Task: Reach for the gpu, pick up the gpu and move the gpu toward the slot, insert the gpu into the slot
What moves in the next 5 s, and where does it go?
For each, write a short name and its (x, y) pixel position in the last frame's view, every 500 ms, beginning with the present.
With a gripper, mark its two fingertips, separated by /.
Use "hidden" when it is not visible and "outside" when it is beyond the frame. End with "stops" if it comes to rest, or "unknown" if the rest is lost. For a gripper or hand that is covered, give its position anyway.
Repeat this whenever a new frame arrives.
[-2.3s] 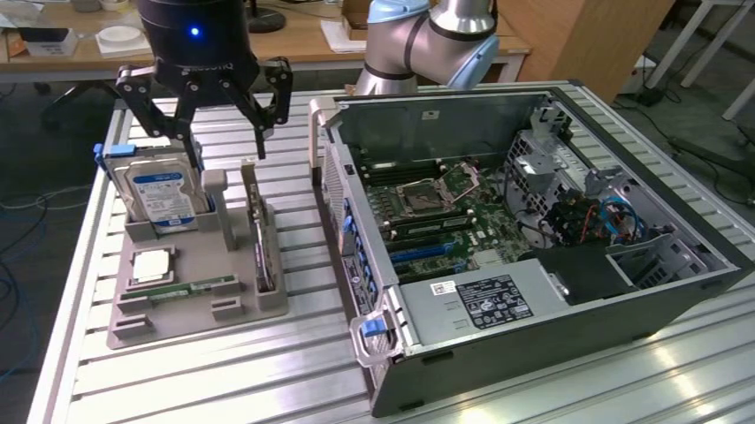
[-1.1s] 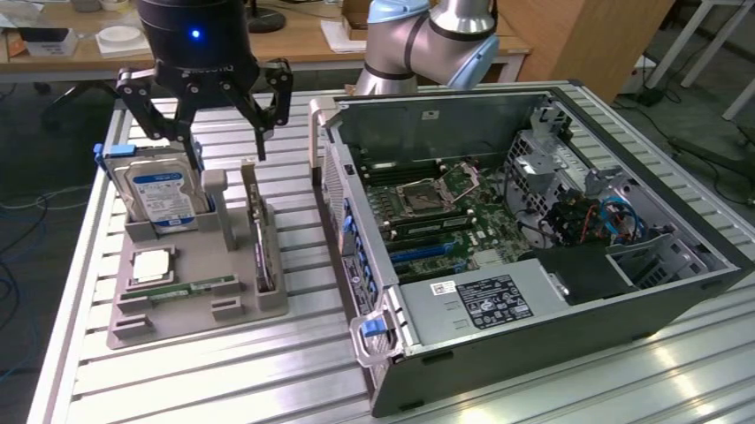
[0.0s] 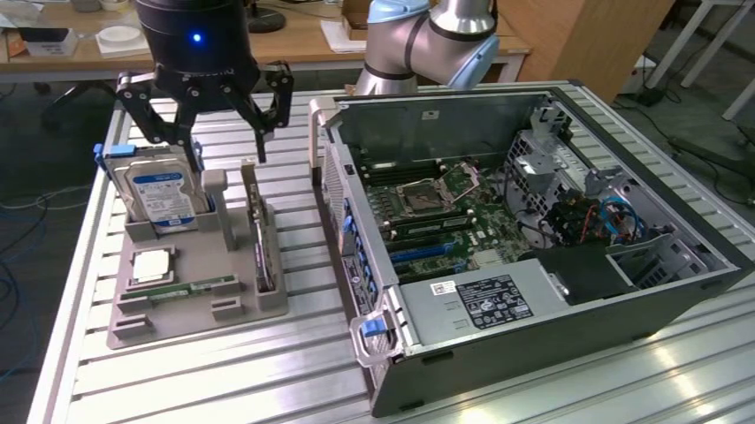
gripper: (259, 162)/(200, 170) (260, 163)/(200, 172) (260, 166)/(200, 176) (260, 169)/(200, 179) (260, 171)/(200, 181) (261, 172)/(201, 183) (261, 174)/(201, 185) (261, 176)/(202, 187) (263, 179)/(204, 190) (265, 181)/(207, 193) (267, 186)/(209, 196)

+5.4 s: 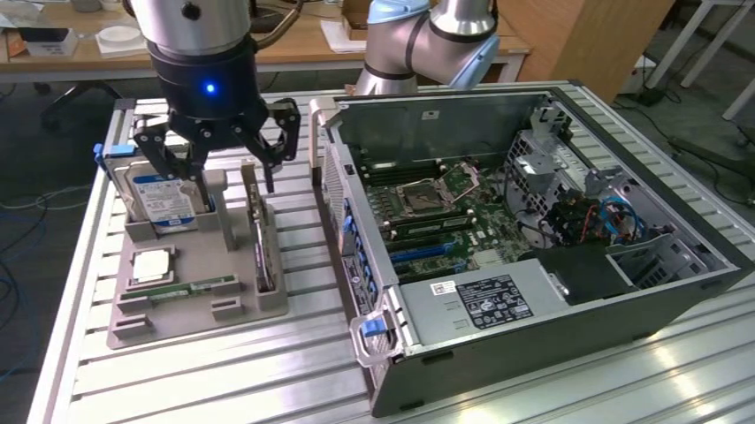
gripper: (268, 190)/(211, 201) (268, 196)/(212, 206) (269, 200)/(214, 210) (271, 200)/(215, 210) (272, 202)/(217, 211) (273, 207)/(219, 216) (273, 208)/(220, 217) stops

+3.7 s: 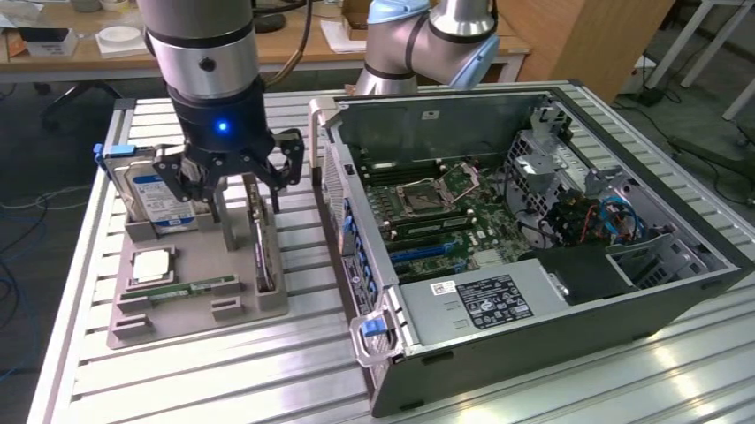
gripper: (273, 210)/(221, 219) (273, 210)/(221, 219) (274, 211)/(222, 219) (274, 215)/(224, 224) (275, 220)/(225, 229) (276, 225)/(227, 233) (276, 229)/(228, 238) (277, 233)/(229, 242) (281, 234)/(234, 243) stops

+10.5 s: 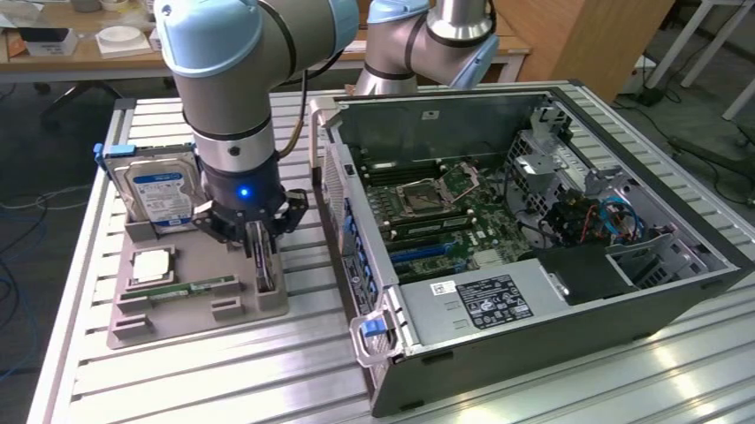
gripper: (273, 249)/(251, 253) (269, 250)/(256, 253) (269, 251)/(256, 253) (269, 251)/(256, 253) (269, 251)/(256, 253) (269, 250)/(256, 252) (268, 248)/(255, 250) (268, 246)/(255, 248) (268, 243)/(254, 245) (267, 239)/(254, 241) (266, 235)/(253, 237)

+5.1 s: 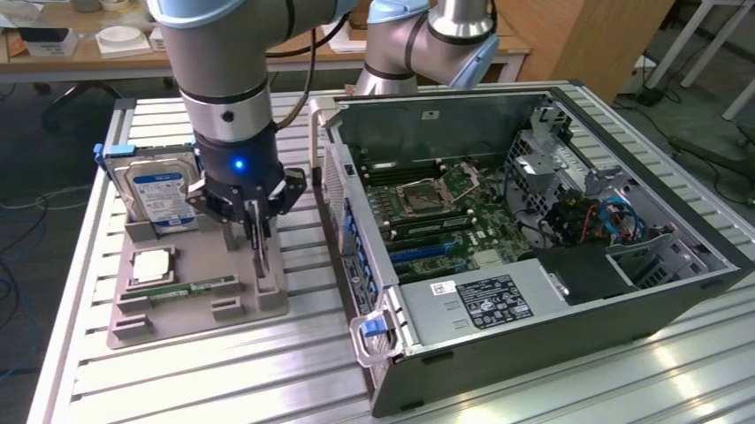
graphics card: (256, 214) (254, 210) (253, 206) (252, 200) (251, 196) (250, 192) (250, 188) (250, 184) (249, 180) (249, 175) (249, 173)
gripper: (266, 234)/(252, 236) (266, 230)/(252, 232) (265, 225)/(251, 227) (264, 219)/(250, 221) (263, 214)/(249, 216) (262, 211)/(248, 213) (262, 207)/(247, 209) (261, 203)/(246, 205) (260, 198)/(245, 200) (260, 194)/(245, 196) (259, 191)/(244, 193)

